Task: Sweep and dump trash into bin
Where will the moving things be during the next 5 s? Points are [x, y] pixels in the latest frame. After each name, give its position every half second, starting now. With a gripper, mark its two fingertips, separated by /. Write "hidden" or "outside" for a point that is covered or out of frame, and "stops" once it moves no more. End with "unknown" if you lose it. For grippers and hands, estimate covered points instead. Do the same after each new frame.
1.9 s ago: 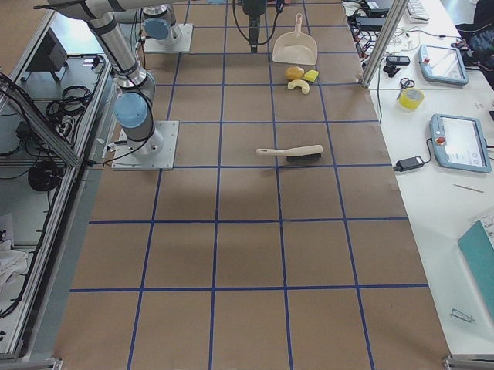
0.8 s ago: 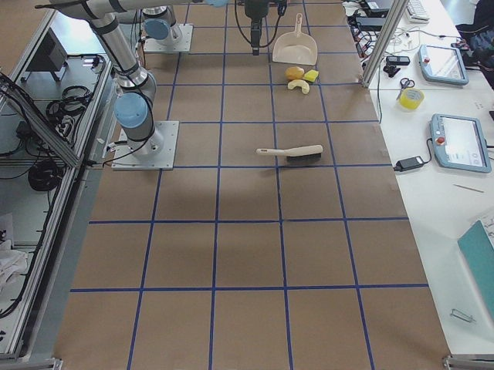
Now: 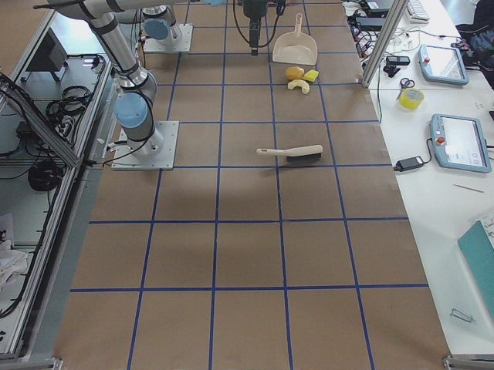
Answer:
robot's left gripper: outside outside outside outside/[279, 6] [296, 7]/[282, 12] [302, 12]/[288, 17] [299, 12]/[285, 17] outside/[284, 6] [300, 4]/[285, 9] [302, 12]/[286, 13] [306, 17]/[290, 17]
robot's right gripper: [257, 40]/[255, 55] [259, 46]/[258, 61] [266, 80]/[268, 97] [275, 109]/[280, 126] [276, 127]/[282, 145] [273, 142]/[279, 160] [269, 147]/[274, 164] [269, 148]/[273, 163] [269, 150]/[273, 161] [271, 153]/[272, 158] [274, 150]/[275, 155]

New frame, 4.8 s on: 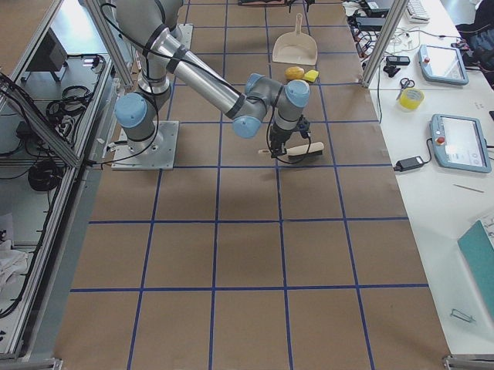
beige hand brush with black bristles: [296, 151] [299, 132] [302, 113] [304, 100] [304, 91] [304, 86] [299, 75] [294, 63] [289, 52] [289, 46] [288, 41]
orange-brown round food piece: [294, 73] hidden hidden hidden [296, 73] [296, 73] [291, 68] [285, 62] [280, 57] stops
yellow sponge piece: [311, 76] [311, 76] [311, 76] [311, 76] [311, 76] [311, 75] hidden hidden hidden hidden [306, 56]
pale curved food piece: hidden hidden [299, 86] [299, 85] [299, 85] [298, 83] [296, 76] [293, 67] [290, 62] [292, 66] [293, 69]
robot's left gripper: [306, 14]/[290, 15] [303, 21]/[288, 20] [302, 24]/[287, 24] [301, 27]/[288, 26] [299, 28]/[294, 28] stops
robot's right gripper: [272, 152]/[273, 157] [278, 136]/[278, 141] [278, 110]/[278, 114] [282, 94]/[282, 98] [282, 89]/[283, 93] [283, 84]/[284, 87] [279, 76]/[279, 80] [273, 63]/[273, 66] [269, 49]/[268, 53] [269, 41]/[269, 44] [266, 38]/[265, 41]

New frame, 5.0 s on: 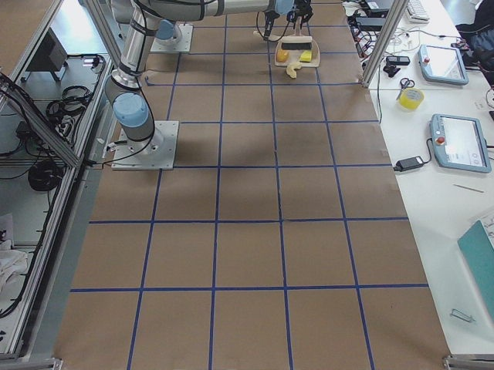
beige hand brush with black bristles: [288, 41] [284, 60] [282, 64] [281, 66] [280, 66] [282, 60] [284, 55] [286, 59] [288, 83] [289, 107] [291, 127]
beige dustpan: [298, 48] [298, 48] [298, 48] [298, 48] [299, 48] [299, 48] [299, 48] [297, 42] [293, 27] [289, 12] [286, 1]
orange-brown round food piece: [283, 55] [283, 53] [283, 53] [284, 54] [284, 54] [285, 51] [286, 49] [285, 42] [281, 27] [277, 11] [274, 0]
yellow sponge piece: [306, 56] [306, 56] [306, 56] [307, 56] [307, 55] [308, 55] [309, 54] [308, 48] [304, 30] [301, 13] [298, 1]
pale curved food piece: [293, 69] [293, 71] [293, 68] [294, 64] [294, 61] hidden hidden hidden hidden hidden [286, 2]
robot's left gripper: [300, 30]/[294, 30] [300, 30]/[294, 30] [301, 29]/[295, 29] [301, 30]/[295, 29] [301, 30]/[295, 29] [301, 30]/[295, 30] [301, 30]/[295, 30] [301, 30]/[295, 30] [300, 26]/[295, 25] [296, 0]/[291, 0] outside
robot's right gripper: [266, 38]/[265, 41] [264, 52]/[262, 55] [258, 65]/[256, 68] [257, 64]/[256, 67] [261, 59]/[260, 62] [265, 49]/[264, 52] [267, 43]/[265, 46] [266, 49]/[264, 52] [269, 68]/[269, 72] [266, 96]/[265, 100] [267, 122]/[267, 126]

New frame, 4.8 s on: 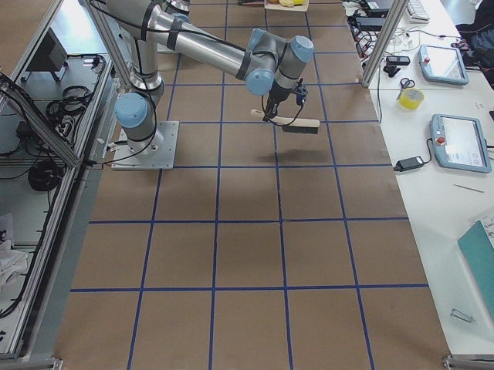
beige hand brush with black bristles: [290, 123] [293, 134] [295, 144] [296, 151] stops
robot's right gripper: [265, 116]/[265, 120] [271, 132]/[271, 136] [271, 140]/[271, 144] [271, 148]/[271, 153] [272, 150]/[273, 155] [274, 145]/[275, 158] [279, 133]/[280, 150] [275, 100]/[274, 117] [269, 78]/[269, 94] [266, 60]/[265, 74] [262, 47]/[263, 63]

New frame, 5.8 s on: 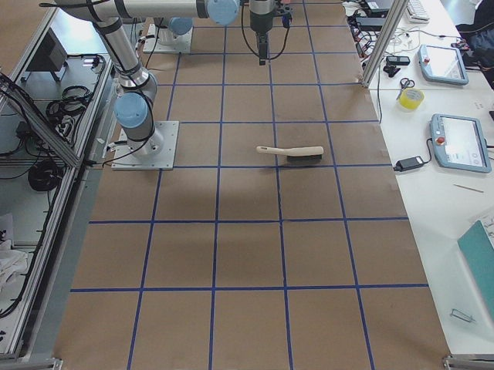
beige dustpan: hidden hidden hidden hidden hidden hidden [297, 7] [299, 19] [300, 31] [300, 39] [298, 42]
robot's left gripper: outside outside outside outside outside outside outside [303, 9]/[298, 9] [303, 18]/[297, 18] [302, 23]/[297, 22] [300, 25]/[295, 25]
robot's right gripper: [260, 48]/[262, 64] [260, 50]/[261, 66] [255, 54]/[255, 69] stops

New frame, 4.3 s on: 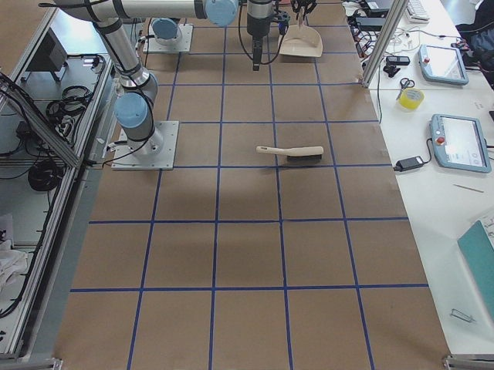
robot's left gripper: [302, 22]/[297, 21] [301, 24]/[296, 23] [300, 26]/[295, 25] [305, 22]/[293, 21] [305, 12]/[293, 13] outside outside outside outside outside outside

